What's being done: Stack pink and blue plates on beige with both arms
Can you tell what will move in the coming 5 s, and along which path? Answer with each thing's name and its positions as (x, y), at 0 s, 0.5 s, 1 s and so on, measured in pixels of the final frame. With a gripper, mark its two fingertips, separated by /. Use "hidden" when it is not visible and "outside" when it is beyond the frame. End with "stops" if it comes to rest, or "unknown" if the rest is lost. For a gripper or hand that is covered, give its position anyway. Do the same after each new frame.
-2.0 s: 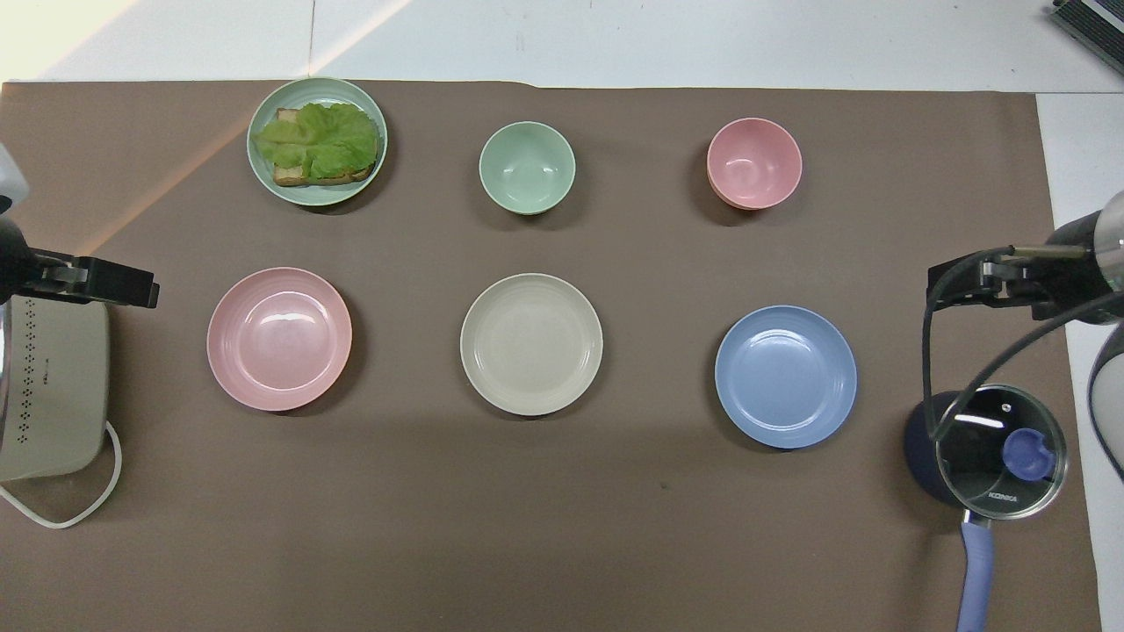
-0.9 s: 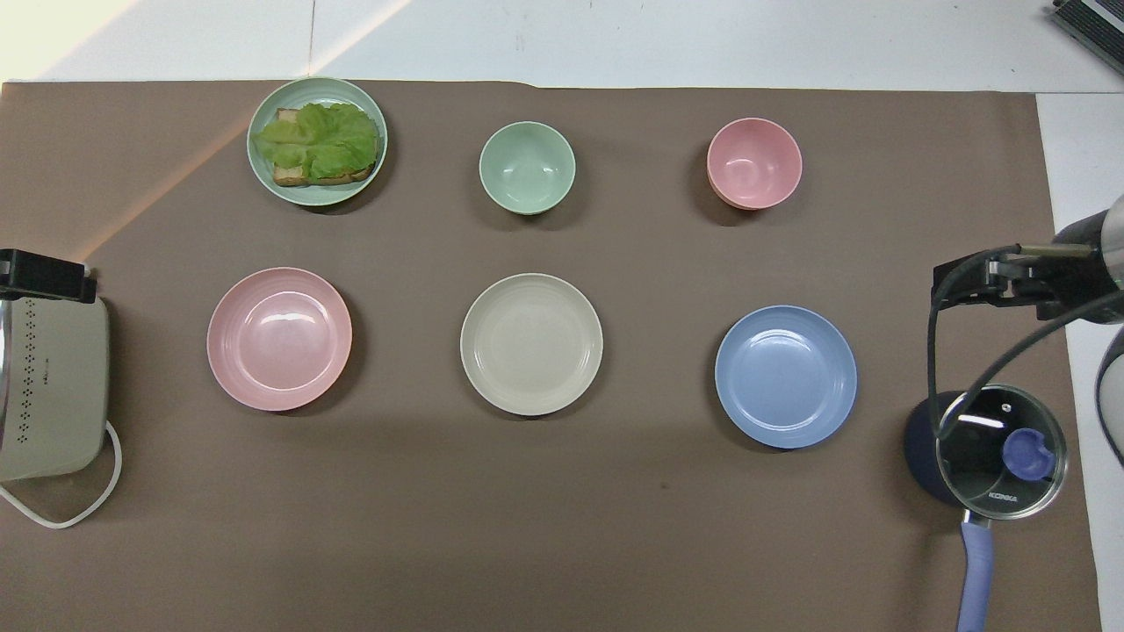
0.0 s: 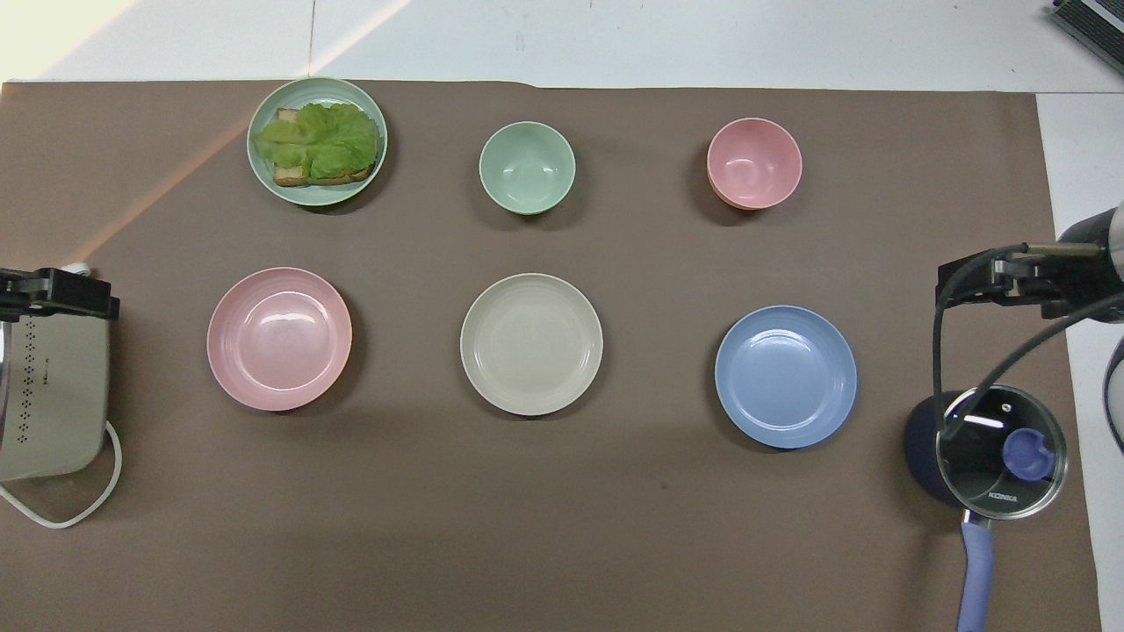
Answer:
pink plate: (279, 339) (279, 339) (279, 339) (274, 341) (271, 351) (370, 339) (518, 347) (532, 344) stops
robot's left gripper: (111, 309)/(18, 312) (189, 325)/(118, 331) (231, 349)/(167, 354) (218, 356)/(197, 358) (194, 358)/(191, 358) (279, 353)/(275, 354) (454, 364)/(450, 366) (489, 355)/(455, 365) (390, 312)/(326, 337) (222, 282)/(145, 297) (136, 272)/(35, 273)
robot's right gripper: (1045, 306)/(945, 297) (1044, 305)/(944, 298) (1050, 305)/(950, 298) (1050, 305)/(950, 298) (1050, 305)/(950, 298) (1051, 305)/(950, 298) (1051, 305)/(950, 297) (1050, 305)/(950, 298) (1050, 300)/(951, 293) (979, 302)/(899, 301) (904, 328)/(839, 329)

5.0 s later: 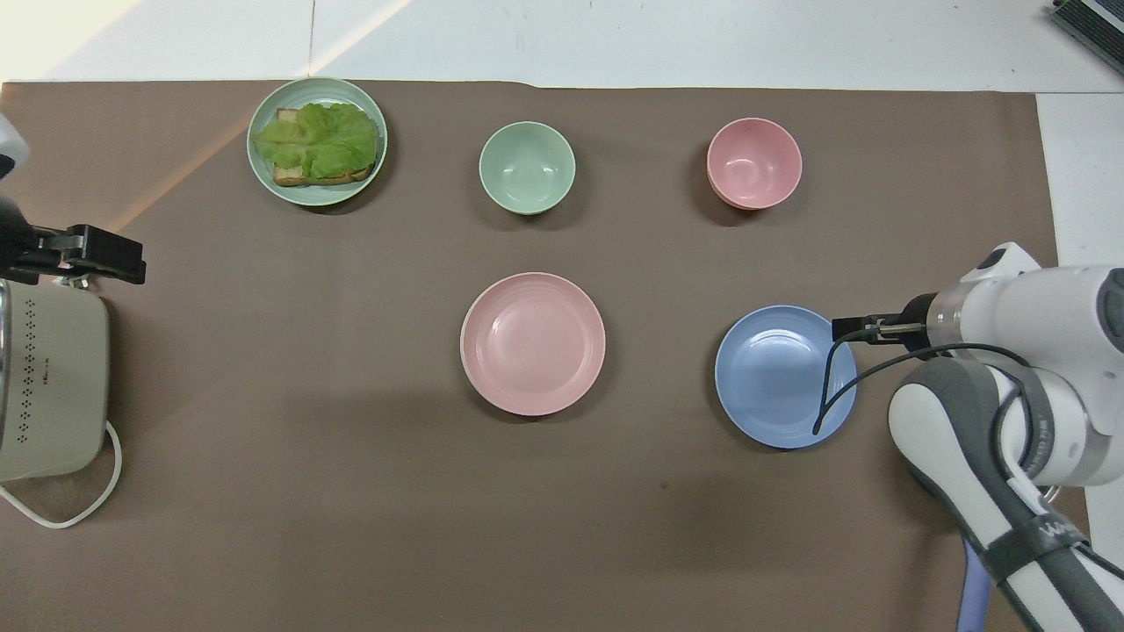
blue plate: (785, 376) (785, 376) (784, 375) (763, 362) (681, 337) (565, 327) (539, 342) stops
robot's left gripper: (138, 272)/(38, 274) (102, 273)/outside (78, 273)/outside (78, 273)/outside (106, 275)/outside (118, 276)/(9, 276) (102, 275)/outside (79, 274)/outside stops
robot's right gripper: (905, 328)/(840, 328) (885, 349)/(829, 349) (855, 369)/(832, 369) (846, 362)/(843, 362) (743, 327)/(739, 327) (627, 329)/(623, 329) (613, 339)/(610, 339) (630, 340)/(591, 339) (705, 312)/(639, 309) (927, 310)/(848, 298) (1058, 317)/(958, 307)

